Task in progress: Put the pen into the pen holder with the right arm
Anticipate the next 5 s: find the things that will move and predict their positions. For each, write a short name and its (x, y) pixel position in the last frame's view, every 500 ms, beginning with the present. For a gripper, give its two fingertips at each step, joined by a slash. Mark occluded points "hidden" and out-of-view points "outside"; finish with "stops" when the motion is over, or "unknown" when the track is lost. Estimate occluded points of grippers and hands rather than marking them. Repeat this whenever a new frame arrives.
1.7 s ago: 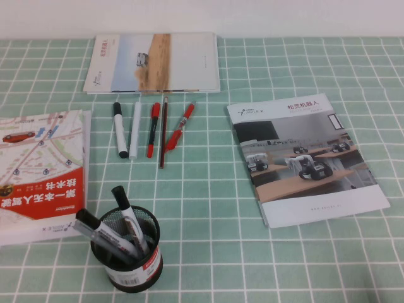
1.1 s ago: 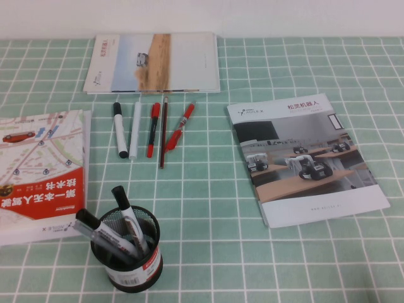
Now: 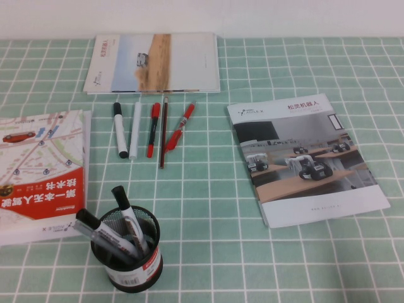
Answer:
red gel pen: (180, 127) (180, 127) (180, 127) (180, 127) (180, 127) (180, 127) (180, 127) (186, 127) (191, 124) (195, 120) (198, 111)
robot's right gripper: outside outside (382, 190)/(382, 190) (268, 153)/(268, 153) (193, 136)/(197, 136) (172, 127)/(191, 128) (170, 130)/(189, 130) (182, 139)/(194, 137) (196, 146)/(202, 144) (196, 130)/(202, 128) (212, 137)/(219, 135)

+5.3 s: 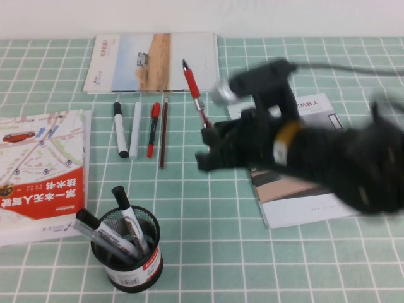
red gel pen: (199, 104) (136, 145) (107, 184) (120, 214) (129, 225) stops
robot's right gripper: (205, 134)/(212, 131) (135, 178)/(141, 171) (119, 223)/(124, 215) (119, 230)/(129, 216) (146, 208)/(154, 199) (267, 221)/(267, 221) (295, 247)/(295, 247) outside outside outside outside

